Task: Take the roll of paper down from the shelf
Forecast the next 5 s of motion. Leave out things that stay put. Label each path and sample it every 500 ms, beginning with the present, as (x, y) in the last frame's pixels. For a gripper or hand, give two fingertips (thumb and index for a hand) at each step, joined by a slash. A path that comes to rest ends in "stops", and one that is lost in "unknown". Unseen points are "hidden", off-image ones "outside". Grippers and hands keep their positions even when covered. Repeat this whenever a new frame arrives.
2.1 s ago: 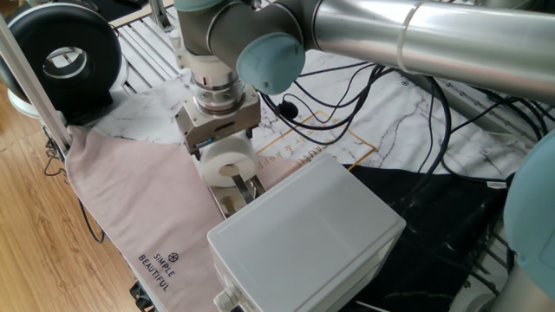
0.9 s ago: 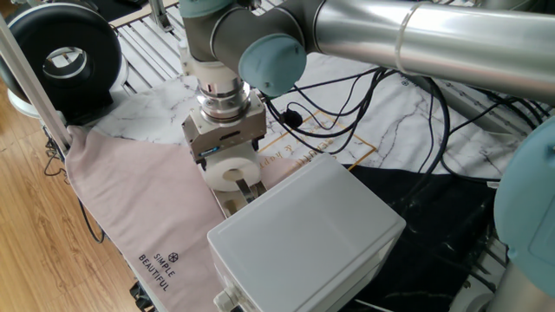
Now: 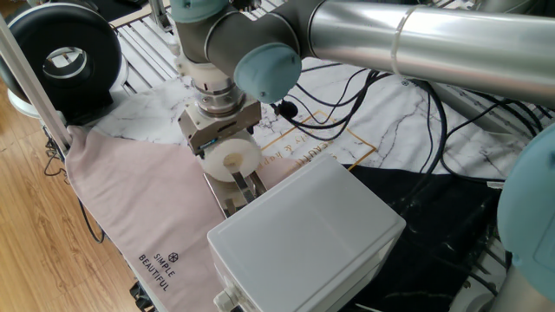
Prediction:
gripper: (227, 142)/(230, 141) (224, 133)/(227, 132) (221, 131)/(224, 129) (217, 142)/(221, 140) (206, 143)/(234, 127) (195, 138)/(224, 122) (185, 137)/(215, 121) (172, 138)/(204, 123) (152, 142)/(187, 130) (146, 146)/(171, 139) (130, 163)/(157, 159)

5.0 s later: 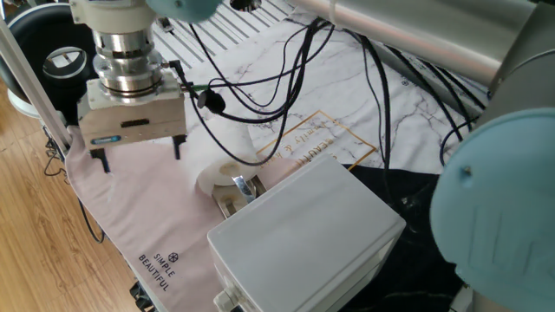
human hand: outside outside outside outside outside (175, 101)/(184, 102) (159, 128)/(172, 129) outside outside outside outside
gripper: (131, 164)/(158, 160) (169, 156)/(193, 145) (170, 131)/(190, 116) (168, 111)/(184, 93) (165, 106)/(179, 87) (165, 99)/(176, 79) (164, 89)/(174, 68) (170, 94)/(179, 73) (190, 117)/(196, 107) (210, 147)/(213, 145) (200, 175)/(204, 173)

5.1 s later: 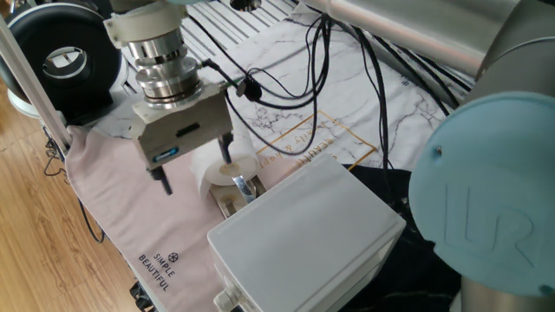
white toilet paper roll: (225, 152) (225, 152) (225, 152) (224, 148) (220, 142) (217, 138) (216, 141) (211, 152) stops
gripper: (199, 175)/(203, 174) (187, 186)/(191, 185) (193, 182)/(197, 181) (196, 169)/(199, 167) (190, 146)/(193, 145) (189, 132)/(192, 130) (196, 120)/(199, 118) (198, 122)/(201, 120) (164, 160)/(203, 137) (170, 174)/(213, 154) (185, 178)/(227, 158)

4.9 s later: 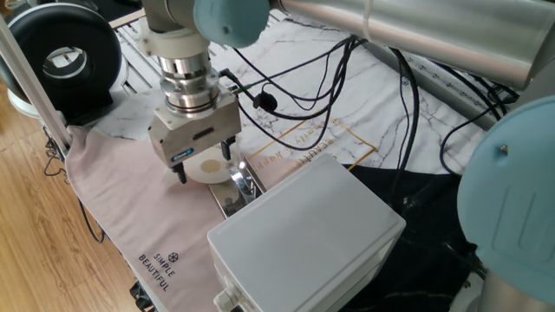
white toilet paper roll: (211, 153) (214, 148) (204, 135) (196, 127) (191, 119) (188, 115) stops
gripper: (185, 178)/(227, 157) (188, 169)/(226, 145) (176, 150)/(211, 123) (164, 136)/(194, 105) (147, 119)/(173, 83) (163, 121)/(184, 94) (187, 130)/(204, 113) (202, 135)/(211, 127) (195, 136)/(205, 129) (182, 130)/(186, 128) (179, 126)/(183, 124)

